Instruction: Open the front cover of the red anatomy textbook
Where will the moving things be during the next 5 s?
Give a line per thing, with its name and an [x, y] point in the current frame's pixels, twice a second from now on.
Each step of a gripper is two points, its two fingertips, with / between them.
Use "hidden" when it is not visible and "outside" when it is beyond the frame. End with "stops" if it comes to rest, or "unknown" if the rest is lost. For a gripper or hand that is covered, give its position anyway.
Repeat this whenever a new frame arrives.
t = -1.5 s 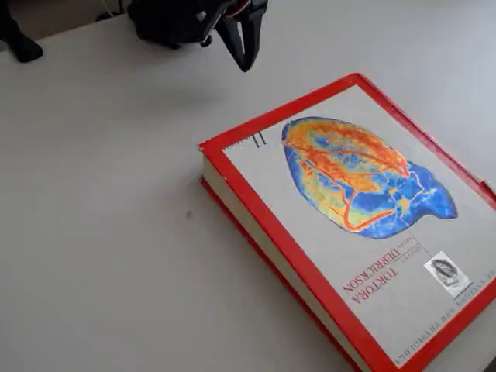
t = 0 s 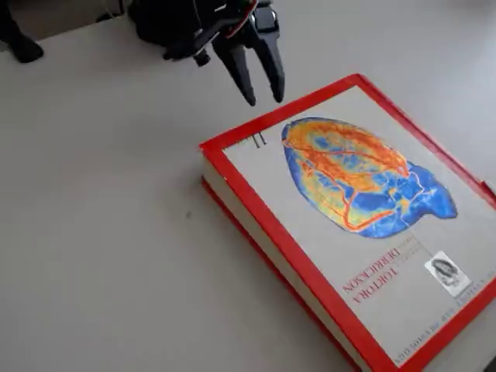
red anatomy textbook: [359, 220] [359, 220] [359, 220] [359, 220] [359, 220] [359, 218] [359, 214] [366, 204] [378, 189] [384, 187] [386, 191]
black robot gripper: [253, 105]/[279, 102] [248, 110]/[274, 109] [243, 115]/[269, 117] [234, 130]/[261, 137] [230, 135]/[258, 145] [231, 128]/[260, 139] [240, 103]/[272, 113] outside outside outside outside

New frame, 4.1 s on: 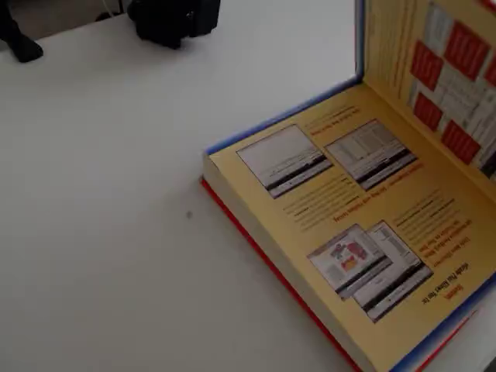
red anatomy textbook: [381, 186] [384, 187] [385, 193] [380, 202] stops
black robot gripper: outside outside outside outside outside [268, 26]/[280, 20] [242, 62]/[248, 60] [231, 76]/[234, 76] stops

